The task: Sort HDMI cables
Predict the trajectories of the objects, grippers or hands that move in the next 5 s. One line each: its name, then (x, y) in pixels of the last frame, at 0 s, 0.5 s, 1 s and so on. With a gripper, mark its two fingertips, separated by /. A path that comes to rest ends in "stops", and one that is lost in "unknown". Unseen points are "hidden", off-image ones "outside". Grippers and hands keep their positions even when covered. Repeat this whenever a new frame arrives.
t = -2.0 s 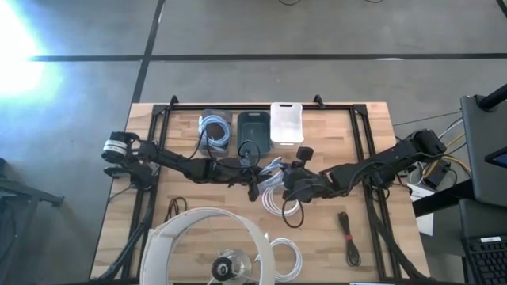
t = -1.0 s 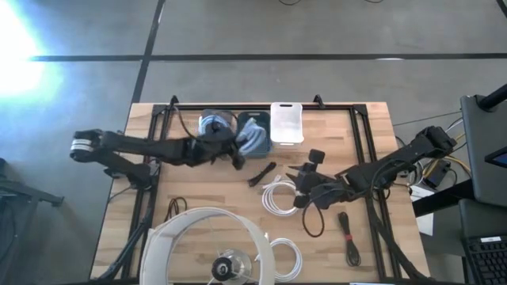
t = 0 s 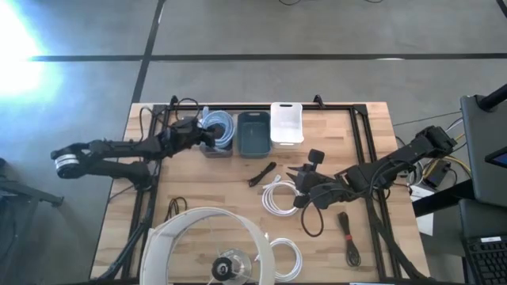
robot's left gripper: (213, 127)/(215, 128) (210, 127)/(213, 128) (209, 127)/(213, 128) (210, 120)/(217, 123) (203, 125)/(210, 129) (198, 125)/(205, 129) (194, 118)/(203, 122) (221, 128)/(226, 135) (228, 147)/(232, 155) stops
robot's right gripper: (287, 172)/(289, 168) (287, 171)/(288, 168) (287, 171)/(288, 168) (287, 172)/(289, 168) (287, 173)/(288, 169) (287, 173)/(288, 170) (287, 173)/(288, 170) (288, 173)/(289, 170) (283, 184)/(284, 178) (267, 189)/(266, 180) (256, 186)/(255, 177)

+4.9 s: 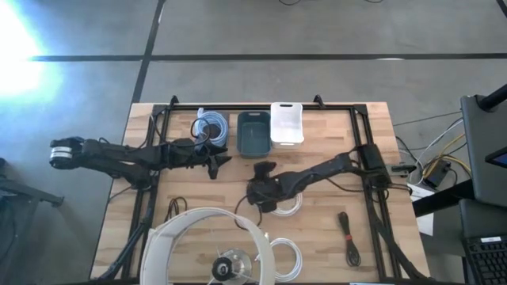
small black bundled cable: (262, 174) hidden hidden (261, 165) hidden hidden (248, 134) stops
robot's left gripper: (228, 149)/(231, 156) (228, 149)/(231, 156) (228, 149)/(231, 156) (228, 149)/(231, 156) (228, 149)/(231, 156) (228, 149)/(232, 156) (229, 149)/(232, 156) (228, 149)/(232, 156) (228, 149)/(232, 156) (231, 149)/(234, 155) (215, 160)/(220, 165)
robot's right gripper: (257, 188)/(255, 179) (256, 183)/(255, 175) (260, 182)/(259, 180) (258, 175)/(257, 172) (245, 165)/(244, 163) (243, 156)/(242, 154) (246, 147)/(246, 141) (250, 143)/(250, 135) (271, 148)/(273, 139) (283, 191)/(280, 181) (295, 189)/(293, 180)

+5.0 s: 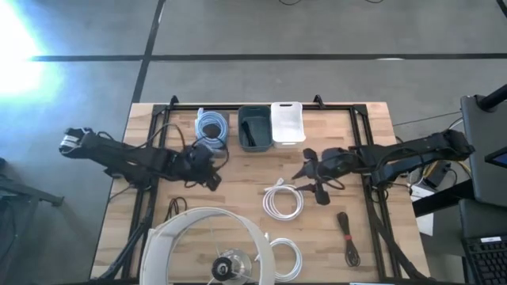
black looped cable: (175, 217) hidden hidden hidden hidden hidden (222, 178) (246, 142) (247, 128) (255, 127) (260, 127)
robot's left gripper: (215, 160)/(220, 165) (188, 208)/(193, 212) (168, 224)/(174, 227) (164, 217)/(170, 220) (164, 214)/(168, 218) (192, 202)/(192, 202) (219, 172)/(219, 172) (246, 137)/(246, 137) (248, 122)/(248, 122) (255, 122)/(255, 122) (255, 121)/(259, 122)

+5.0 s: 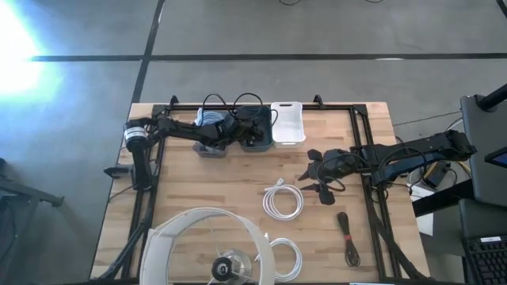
black cable with red tie: (349, 239) (349, 239) (349, 239) (349, 239) (349, 239) (349, 239) (349, 239) (345, 237) (331, 220) (306, 169) (280, 136)
robot's left gripper: (255, 121)/(259, 122) (258, 125)/(262, 127) (269, 133)/(273, 137) (267, 146)/(269, 150) (265, 148)/(268, 152) (267, 147)/(269, 152) (269, 144)/(271, 149) (271, 143)/(273, 148) (271, 145)/(273, 150) (270, 152)/(273, 157) (271, 154)/(273, 159)
robot's right gripper: (301, 189)/(299, 181) (301, 189)/(300, 183) (299, 182)/(299, 176) (330, 203)/(332, 199) (341, 214)/(344, 211) (344, 227)/(348, 225) (339, 231)/(343, 228) (338, 228)/(339, 228) (319, 216)/(319, 216) (304, 159)/(304, 159) (274, 127)/(274, 127)

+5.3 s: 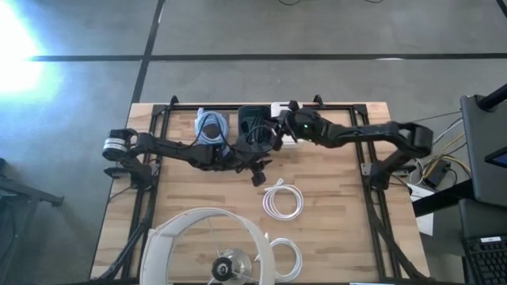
black cable with red tie: (268, 127) (257, 128) stops
white coiled cable: (283, 201) (283, 201) (283, 201) (283, 201) (283, 201) (283, 201) (283, 201) (283, 202) (284, 203) (285, 203) (287, 191)
robot's right gripper: (265, 120)/(265, 120) (254, 123)/(255, 121) (252, 122)/(254, 119) (268, 138)/(270, 134) (277, 154)/(278, 149) (292, 192)/(293, 186) (292, 213)/(291, 208) (290, 218)/(289, 215) (289, 222)/(288, 218) (288, 220)/(288, 220) (288, 214)/(287, 214)

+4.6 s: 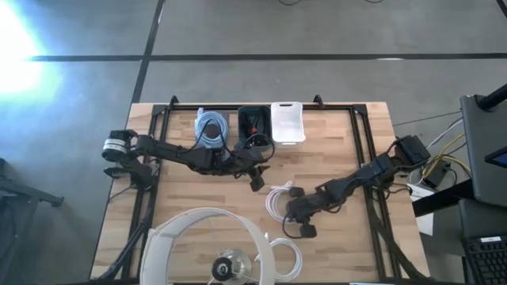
white coiled cable: (285, 203) (288, 188) (311, 138) (300, 132) (289, 127) stops
robot's right gripper: (288, 220)/(288, 220) (290, 208)/(290, 208) (303, 156)/(303, 156) (289, 141)/(289, 141) (279, 130)/(279, 130) (279, 131)/(279, 131) (282, 136)/(283, 135) (281, 134)/(281, 133) (281, 132)/(282, 131) (281, 134)/(283, 129) (283, 155)/(285, 149)

